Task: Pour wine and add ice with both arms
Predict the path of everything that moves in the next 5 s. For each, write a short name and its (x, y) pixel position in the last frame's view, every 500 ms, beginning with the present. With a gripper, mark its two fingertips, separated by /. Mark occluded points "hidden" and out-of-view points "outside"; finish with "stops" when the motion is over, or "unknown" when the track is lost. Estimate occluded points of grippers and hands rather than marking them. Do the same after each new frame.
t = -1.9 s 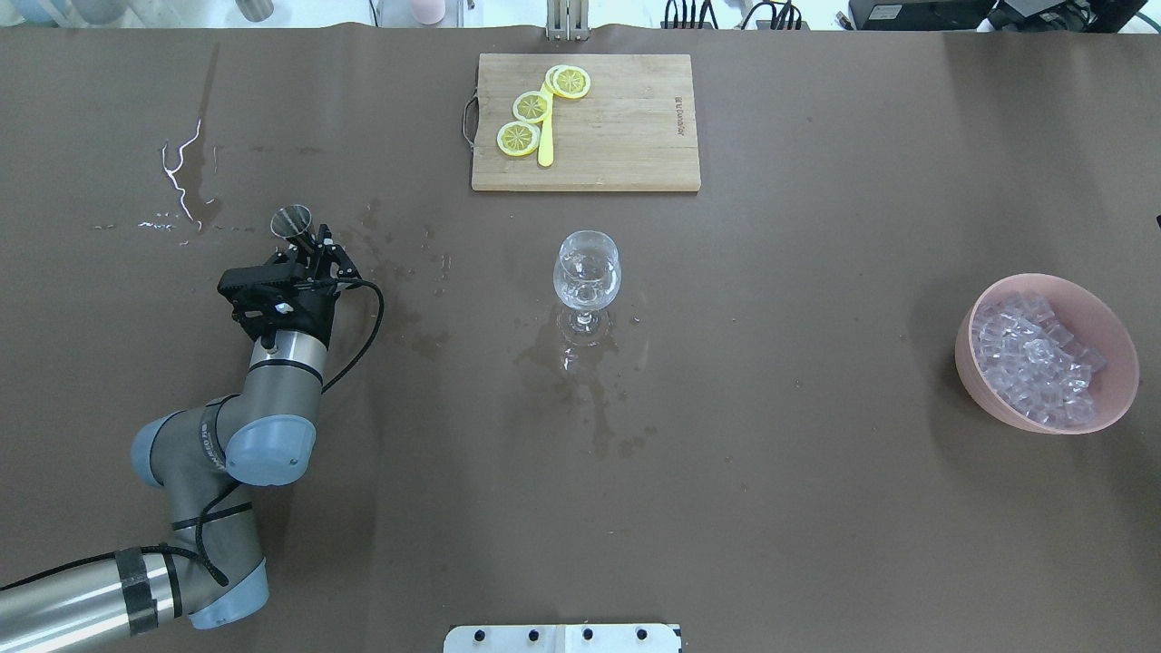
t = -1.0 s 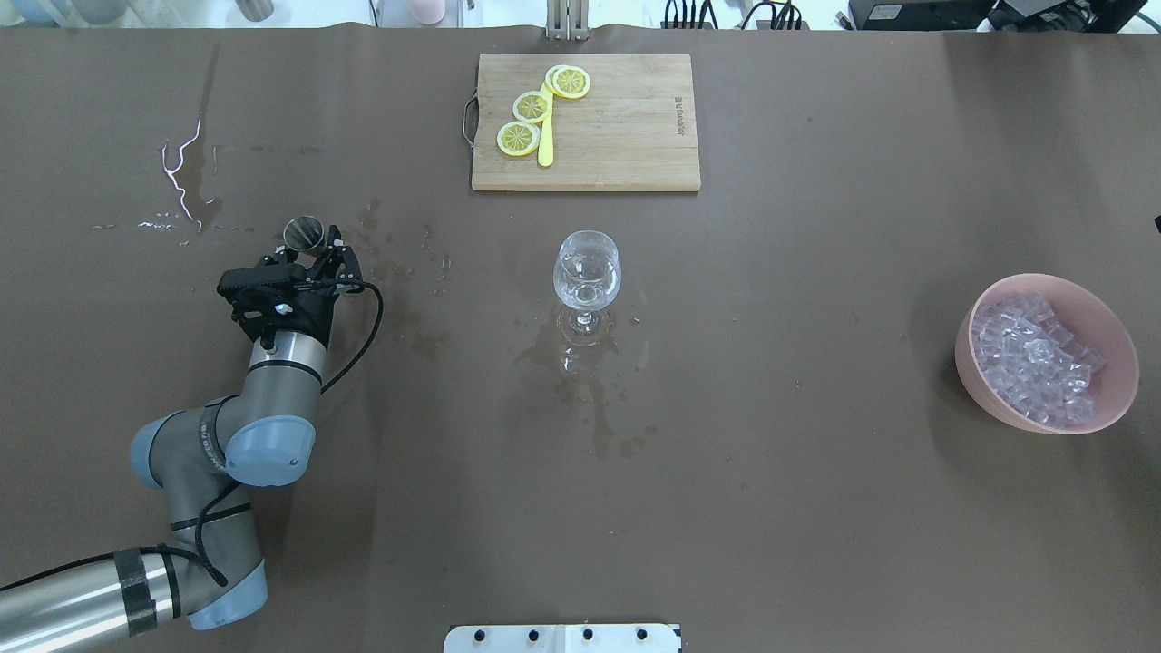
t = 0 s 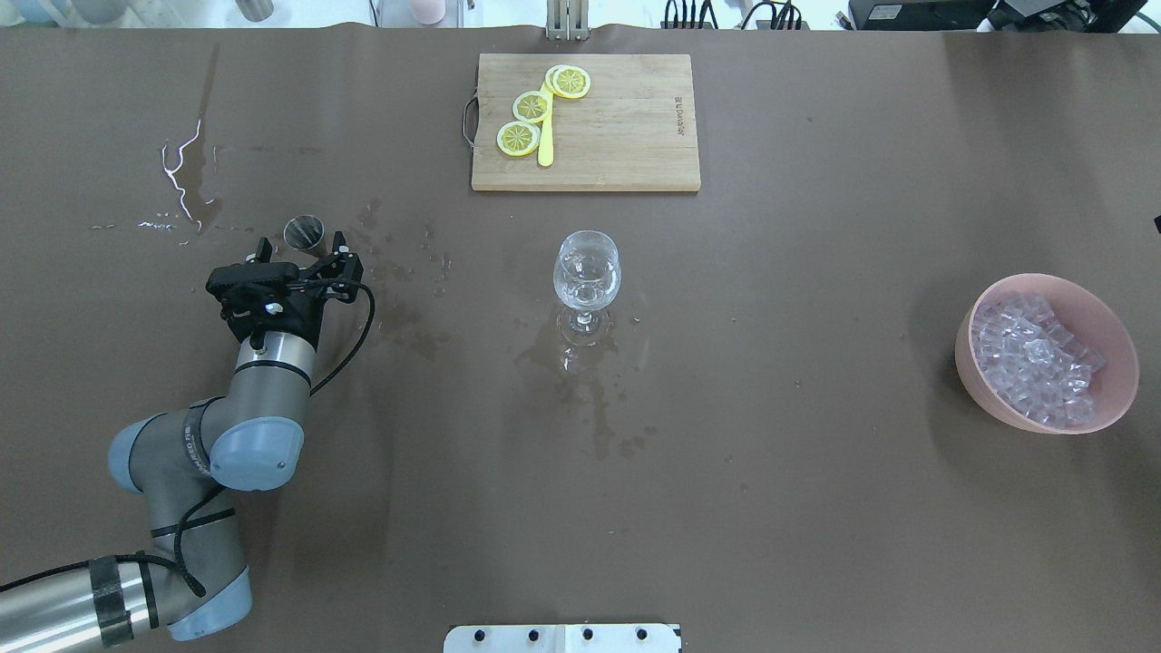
robot's left gripper: (272, 241)/(341, 236) (267, 248)/(337, 243) (274, 253)/(346, 249) (247, 237)/(330, 237) (183, 176)/(272, 182) (139, 143)/(231, 154) (120, 135)/(213, 145) stops
robot's right gripper: outside outside outside (1159, 226)/outside (1133, 227)/outside (1060, 240)/(1132, 242) (1025, 312)/(1095, 303) (994, 343)/(1060, 324) (1002, 350)/(1063, 327) (1010, 351)/(1066, 329) (1009, 357)/(1061, 336)

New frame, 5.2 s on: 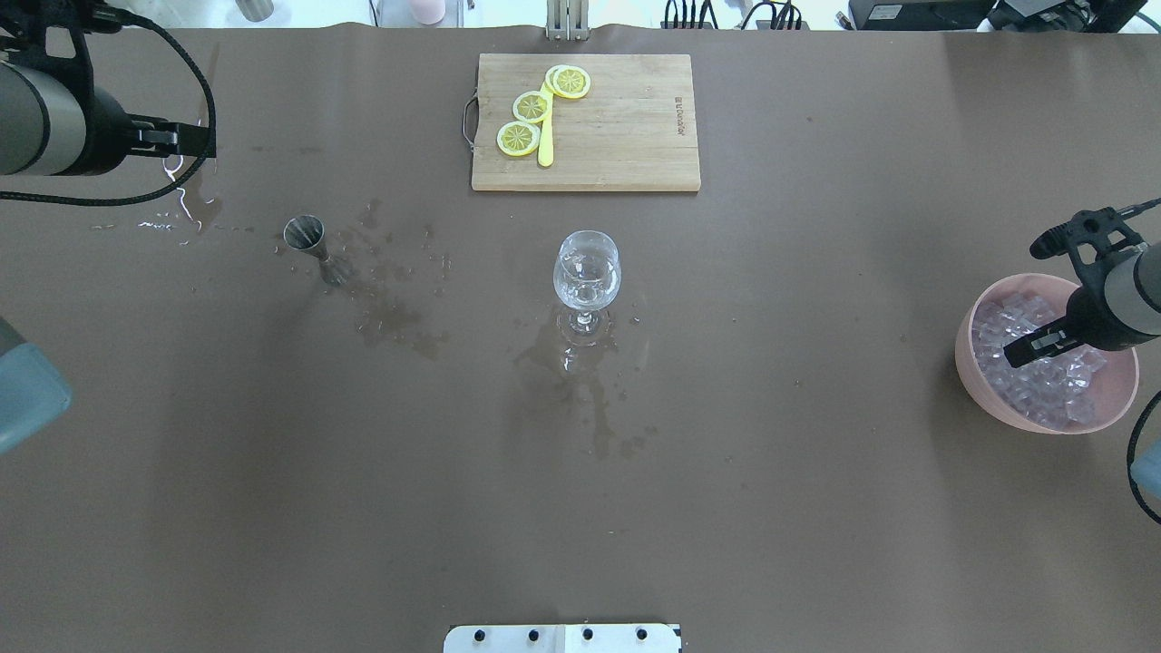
clear ice cube: (1025, 357) (1025, 357) (1026, 355) (1036, 324) (995, 279) (904, 220) (802, 223) (701, 227) (628, 230) (598, 241) (593, 257)
robot's left gripper: (112, 133)/(204, 144) (113, 134)/(204, 145) (114, 131)/(205, 142) (109, 127)/(201, 139) (13, 81)/(111, 110) outside outside outside stops
robot's right gripper: (1010, 360)/(1061, 340) (1015, 362)/(1056, 346) (1026, 354)/(1041, 348) (1033, 324)/(1050, 318) (993, 281)/(1011, 276) (892, 220)/(910, 220) (791, 208)/(809, 210) (690, 224)/(709, 227) (614, 228)/(631, 233) (594, 239)/(611, 243) (580, 236)/(599, 241)

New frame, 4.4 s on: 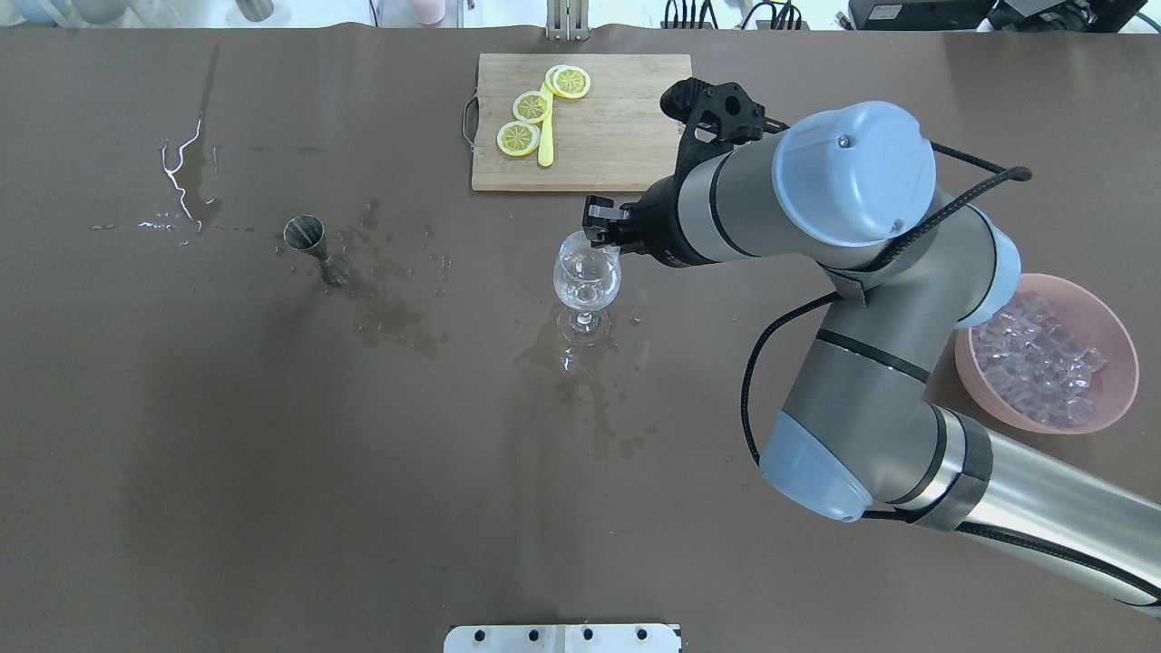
clear ice cube: (599, 238) (594, 254) (588, 270) (586, 280) stops
robot's right gripper: (597, 239)/(615, 244) (580, 236)/(600, 241) (559, 231)/(627, 246) (584, 212)/(660, 229) (716, 182)/(792, 190) (938, 165)/(1013, 150) (1113, 176)/outside outside outside outside outside

